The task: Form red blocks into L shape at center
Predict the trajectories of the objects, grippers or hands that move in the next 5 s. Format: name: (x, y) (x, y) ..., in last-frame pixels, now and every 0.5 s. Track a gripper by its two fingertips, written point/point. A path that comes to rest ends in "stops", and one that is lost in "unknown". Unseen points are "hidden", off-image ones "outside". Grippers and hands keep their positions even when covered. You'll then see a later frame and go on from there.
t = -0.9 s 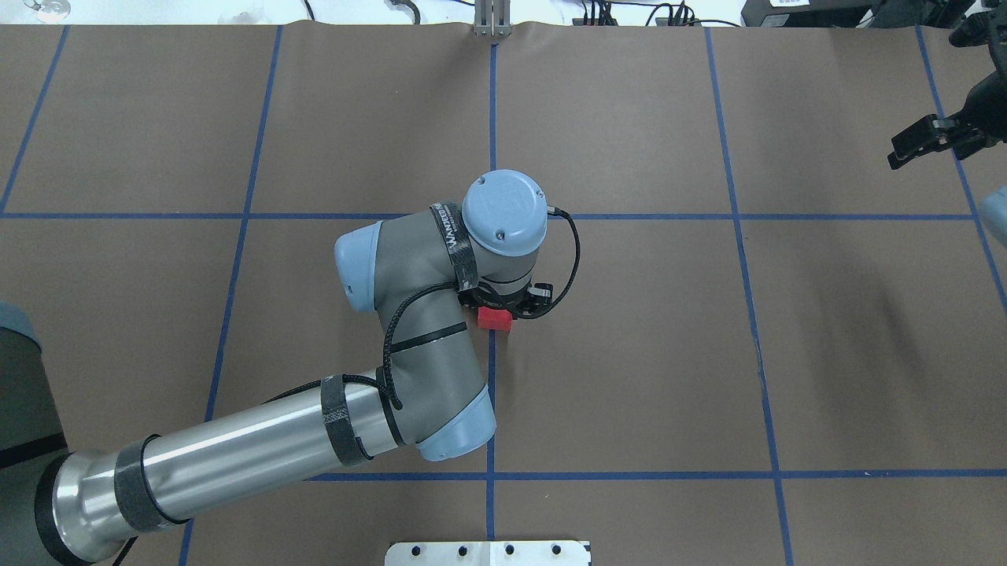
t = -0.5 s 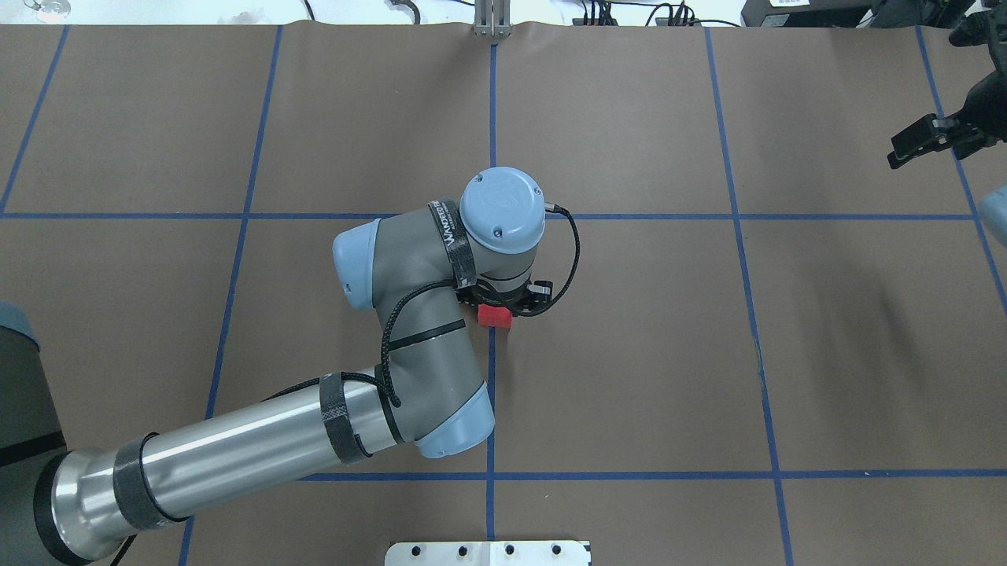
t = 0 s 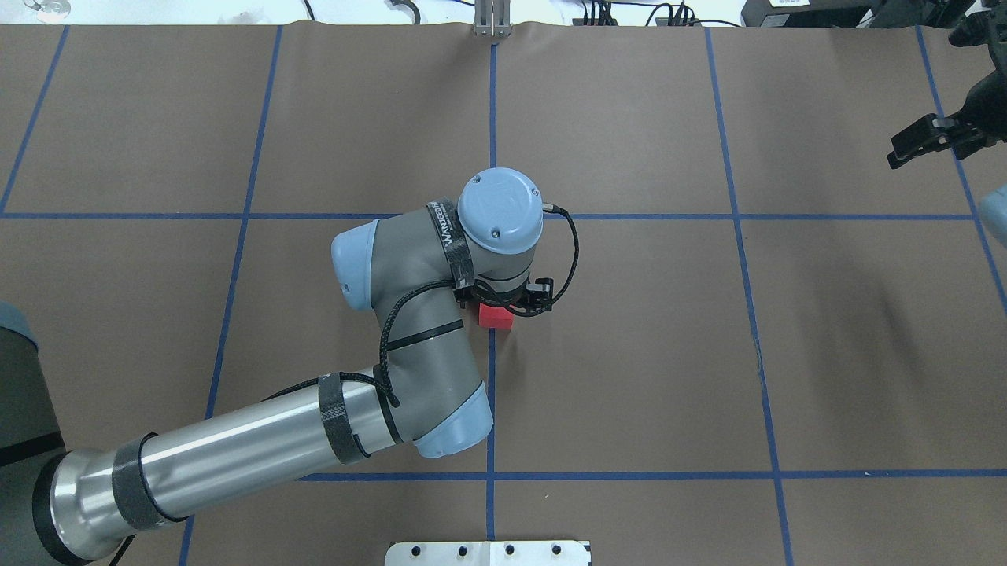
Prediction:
robot's left gripper: (470, 302)/(525, 310) (465, 286)/(525, 294) (348, 226)/(409, 242) (109, 172)/(171, 197) outside outside outside outside outside stops
robot's right gripper: (893, 163)/(954, 154) (894, 162)/(954, 153) (955, 171)/outside outside outside outside outside outside outside outside outside

